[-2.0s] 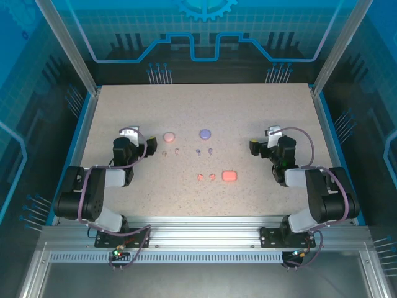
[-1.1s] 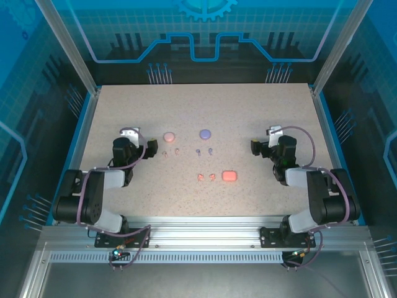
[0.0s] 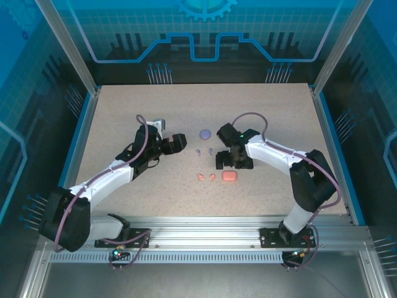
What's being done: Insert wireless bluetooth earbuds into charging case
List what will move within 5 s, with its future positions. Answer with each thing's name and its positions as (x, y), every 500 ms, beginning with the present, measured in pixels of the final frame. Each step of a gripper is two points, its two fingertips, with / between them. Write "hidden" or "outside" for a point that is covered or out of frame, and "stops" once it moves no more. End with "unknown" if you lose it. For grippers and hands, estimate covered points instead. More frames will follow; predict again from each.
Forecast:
coral earbud charging case: (230, 176) (230, 176) (230, 176) (230, 176) (230, 176) (230, 176) (230, 176) (230, 159) (216, 147) (206, 137) (205, 138)
robot's left gripper: (165, 139)/(183, 136) (165, 138)/(184, 134) (165, 132)/(184, 130) (165, 131)/(184, 127) (165, 132)/(184, 127) (166, 132)/(185, 127) (170, 134)/(188, 130) (178, 136)/(193, 130) (188, 141)/(200, 136) (196, 139)/(204, 137) (198, 138)/(204, 136)
robot's right gripper: (223, 163)/(244, 164) (222, 170)/(242, 171) (222, 172)/(241, 173) (223, 173)/(239, 174) (223, 173)/(239, 175) (223, 173)/(238, 175) (225, 174)/(237, 175) (224, 153)/(236, 159) (215, 132)/(223, 143) (203, 127)/(210, 139) (201, 130)/(208, 141)

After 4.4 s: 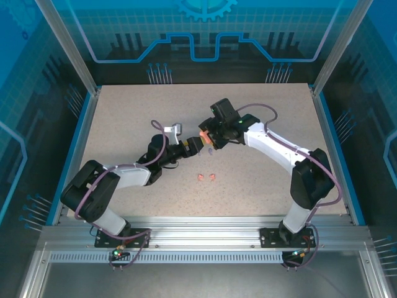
robot's left gripper: (196, 140)/(205, 138) (197, 138)/(204, 136) (199, 138)/(205, 136) (201, 137)/(205, 136) (201, 136)/(203, 135) (203, 136)/(205, 135) (209, 129)/(211, 129) stops
robot's right gripper: (204, 127)/(211, 139) (201, 129)/(208, 141) (200, 130)/(207, 141) (200, 130)/(207, 142) (199, 130)/(206, 142) (214, 110)/(226, 127) (226, 131)/(240, 135) (218, 136)/(231, 136) (216, 133)/(228, 134) (220, 131)/(232, 133) (220, 134)/(228, 134)

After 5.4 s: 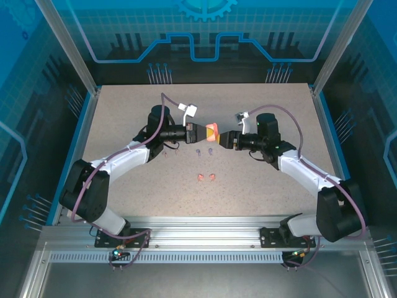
coral earbud charging case: (212, 132) (212, 132) (212, 131) (213, 131) (216, 129) (220, 127) (220, 132) (214, 137) stops
robot's left gripper: (212, 129)/(214, 130) (213, 129)/(214, 130) (213, 129)/(214, 129) (213, 129)/(215, 130) (210, 128)/(216, 130) (200, 123)/(209, 126) (206, 131)/(212, 136) (209, 135)/(213, 138) (210, 137)/(213, 139) stops
robot's right gripper: (217, 135)/(224, 136) (217, 132)/(222, 132) (217, 130)/(221, 131) (218, 132)/(218, 132) (220, 132)/(220, 132) (228, 126)/(228, 126) (228, 131)/(228, 130) (220, 134)/(220, 134) stops

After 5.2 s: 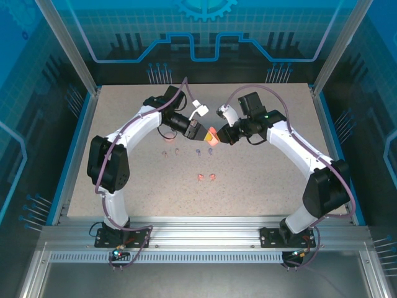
coral earbud charging case: (212, 137) (202, 132) (183, 122) (168, 115) (161, 112) (160, 111) (160, 111) stops
robot's left gripper: (211, 139)/(212, 139) (201, 135)/(202, 136) (185, 125)/(188, 126) (164, 115)/(168, 116) (159, 114)/(163, 115) stops
robot's right gripper: (218, 134)/(220, 132) (227, 124)/(240, 119) (211, 151)/(226, 152) (196, 166)/(209, 168) (197, 170)/(207, 173) (196, 172)/(206, 175) (198, 173)/(206, 175) (197, 173)/(206, 175) (198, 173)/(205, 175) (198, 173)/(203, 175) (197, 166)/(202, 168)

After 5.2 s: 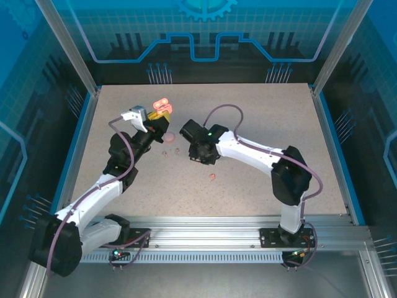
coral earbud charging case: (163, 107) (179, 106) (185, 97) (186, 97) (185, 103) (189, 105) (192, 106) stops
robot's left gripper: (162, 109)/(165, 110) (177, 107)/(181, 110) (183, 99)/(187, 102) (183, 100)/(188, 102) (183, 105)/(187, 107) (187, 107)/(192, 109) (190, 108)/(194, 110) stops
robot's right gripper: (197, 154)/(202, 156) (214, 125)/(219, 127) (218, 93)/(224, 95) (223, 108)/(229, 111) (250, 124)/(263, 133) (240, 115)/(253, 122) (230, 116)/(242, 122) (231, 123)/(242, 129) (230, 135)/(241, 141) (233, 123)/(244, 126) (235, 132)/(244, 132)

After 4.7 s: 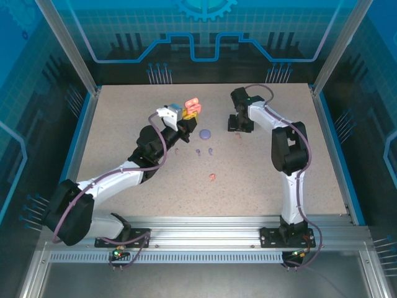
coral earbud charging case: (193, 106) (193, 106) (194, 106) (194, 106) (194, 106) (194, 106) (194, 106) (194, 107) (195, 107) (199, 105) (203, 104)
robot's left gripper: (191, 108)/(195, 110) (191, 108)/(195, 109) (191, 108)/(195, 110) (191, 108)/(195, 110) (192, 108)/(196, 110) (192, 108)/(196, 110) (192, 109)/(196, 111) (193, 109)/(197, 111) (193, 109)/(197, 111) (194, 109)/(198, 112) (200, 106)/(204, 108)
robot's right gripper: (234, 128)/(244, 129) (235, 132)/(244, 133) (236, 133)/(243, 133) (236, 132)/(241, 132) (236, 132)/(241, 132) (236, 132)/(240, 132) (237, 134)/(243, 134) (237, 134)/(241, 135) (238, 136)/(241, 137) (235, 112)/(238, 112) (226, 85)/(229, 86)

